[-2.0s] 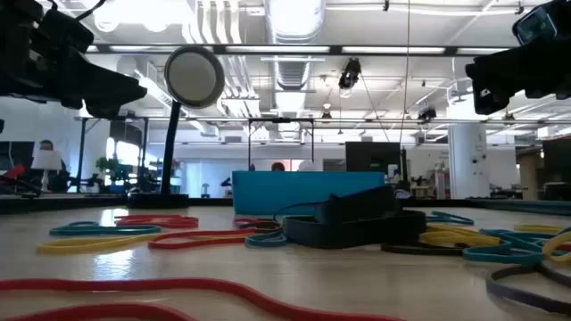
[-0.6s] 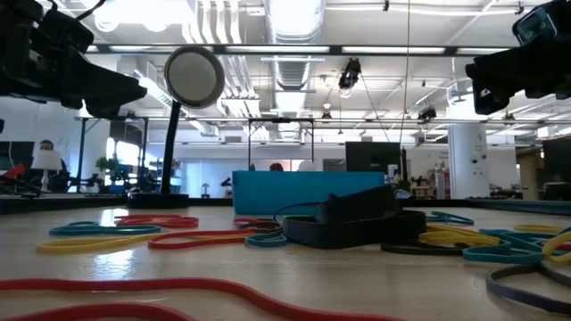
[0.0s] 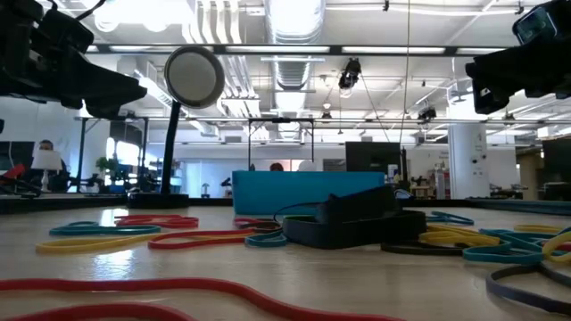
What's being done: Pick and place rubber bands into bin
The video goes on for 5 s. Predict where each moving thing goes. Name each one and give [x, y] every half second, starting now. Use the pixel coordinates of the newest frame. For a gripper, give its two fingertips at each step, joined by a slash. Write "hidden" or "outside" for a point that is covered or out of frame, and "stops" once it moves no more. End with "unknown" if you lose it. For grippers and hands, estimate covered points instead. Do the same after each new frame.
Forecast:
robot's left gripper: [146, 104]/[137, 100] [146, 104]/[137, 100] [154, 60]/[149, 51] outside outside [147, 4]/outside [154, 13]/outside [158, 22]/[149, 3] [163, 32]/[154, 13] [165, 38]/[157, 19] [168, 46]/[160, 28]
robot's right gripper: [471, 63]/[465, 68] [470, 19]/[464, 27] [466, 2]/[461, 10] outside/[466, 2] outside outside/[406, 3] [386, 69]/[382, 74] [388, 112]/[382, 122] [377, 153]/[372, 160] [377, 194]/[376, 195] [384, 205]/[383, 205]

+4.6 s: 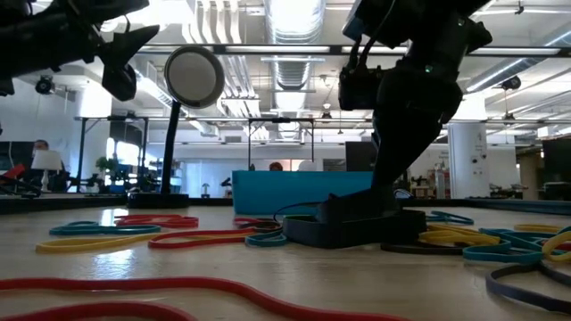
wide black rubber band: [378, 212] [378, 212] [378, 212] [373, 203] [335, 133] [340, 148] [338, 156] hidden hidden hidden hidden
robot's left gripper: [166, 39]/[157, 21] [168, 48]/[161, 29] [169, 51]/[162, 33] [169, 51]/[162, 33] [172, 57]/[166, 40] [174, 63]/[170, 46] [175, 63]/[171, 47] [181, 85]/[176, 68] [225, 113]/[218, 98] [282, 151]/[275, 144] [306, 200]/[302, 197]
robot's right gripper: [376, 194]/[375, 195] [381, 204]/[381, 205] [380, 212]/[380, 212] [374, 200]/[374, 200] [332, 133]/[332, 133] [337, 151]/[337, 151] [331, 153]/[333, 154] [326, 131]/[329, 137] [359, 69]/[357, 77] [424, 49]/[420, 59] [459, 39]/[453, 48]

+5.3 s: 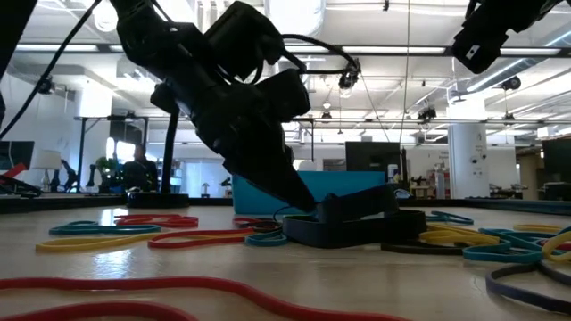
thin black rubber band: [298, 216] [311, 158] [315, 116] [286, 137] [277, 148] hidden hidden hidden hidden hidden hidden
teal rubber band: [445, 218] [445, 218] [445, 218] [445, 218] [445, 218] [445, 218] [445, 219] [444, 219] [444, 219] [440, 205] [414, 152]
robot's left gripper: [311, 209]/[310, 206] [308, 198]/[308, 198] [323, 104]/[323, 104] [282, 140]/[282, 140] [278, 144]/[281, 145] [280, 137]/[285, 138] [282, 68]/[285, 63] [274, 41]/[275, 34] [274, 38]/[275, 31] [275, 36]/[276, 28] [270, 41]/[270, 32]
robot's right gripper: [464, 32]/[458, 41] [467, 37]/[462, 45] [458, 42]/[454, 50] [435, 59]/[432, 65] [399, 73]/[397, 78] [405, 134]/[404, 137] [440, 174]/[434, 177] [450, 195]/[441, 199] [441, 228]/[436, 228] [438, 217]/[438, 217] [399, 125]/[399, 125]

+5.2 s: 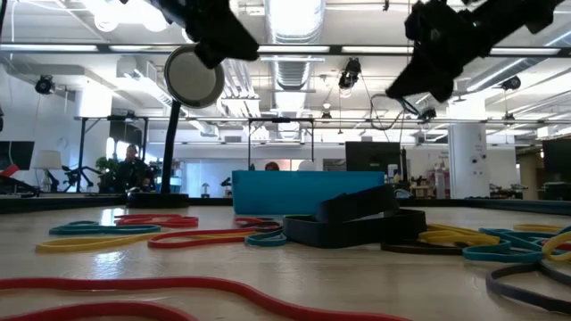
teal rubber band: [392, 111] [360, 117] [335, 163] hidden hidden hidden hidden hidden hidden hidden hidden
red rubber band: [156, 218] [156, 218] [156, 218] [156, 218] [156, 218] [158, 214] [158, 215] [156, 217] [155, 218] [155, 218] [191, 168]
robot's left gripper: [256, 59]/[256, 51] [210, 114]/[209, 107] [207, 118]/[205, 111] [171, 145]/[165, 140] [138, 192]/[130, 190] [139, 217]/[130, 217] [136, 232]/[129, 233] [141, 220]/[137, 221] [133, 224]/[129, 225] [123, 227]/[122, 227] [165, 185]/[165, 185]
robot's right gripper: [386, 95]/[386, 95] [351, 105]/[351, 105] [321, 151]/[322, 152] [310, 119]/[312, 124] [349, 66]/[347, 75] [382, 49]/[380, 59] [386, 50]/[385, 59] stops

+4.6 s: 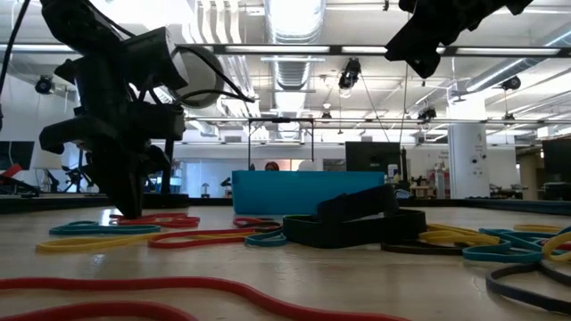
red rubber band: [154, 218] [201, 155] [247, 93] [275, 100] [288, 147] hidden hidden hidden hidden hidden hidden
robot's left gripper: [125, 225]/[125, 225] [178, 167]/[178, 167] [243, 63]/[243, 63] [276, 69]/[276, 69] [292, 118]/[292, 118] [289, 129]/[290, 129] [285, 120]/[289, 119] [260, 68]/[260, 63] [237, 47]/[236, 39] [229, 55]/[229, 47] [230, 56]/[229, 48]
robot's right gripper: [386, 52]/[385, 58] [386, 52]/[385, 58] [385, 51]/[384, 57] [382, 50]/[381, 55] [382, 53]/[381, 58] [383, 58]/[383, 63] [382, 66]/[381, 72] [351, 138]/[350, 141] [325, 182]/[322, 187] [302, 196]/[302, 197] [315, 209]/[314, 209]

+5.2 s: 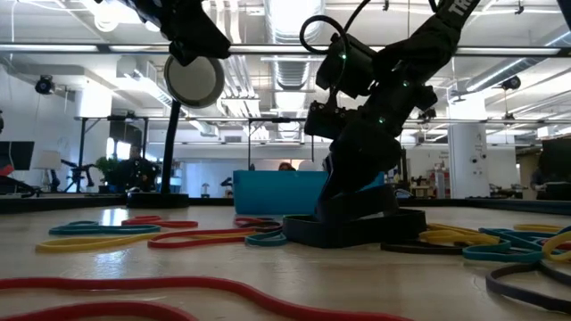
green rubber band: [312, 219] [312, 219] [315, 219] [325, 198] [335, 177] [337, 140] hidden hidden hidden hidden hidden
robot's left gripper: [231, 54]/[230, 46] [233, 52]/[232, 43] [235, 50]/[234, 42] [235, 51]/[234, 43] [236, 49]/[236, 41] [241, 42]/[240, 34] [242, 40]/[242, 31] [242, 40]/[242, 32] [228, 55]/[225, 46] [192, 94]/[186, 87] [191, 140]/[181, 133]
robot's right gripper: [319, 212]/[318, 213] [322, 214]/[321, 214] [332, 221]/[332, 220] [346, 225]/[346, 225] [331, 153]/[331, 153] [332, 115]/[332, 115] [342, 160]/[342, 160] [337, 169]/[338, 169] [325, 136]/[326, 141] [348, 55]/[344, 65] outside/[385, 12]

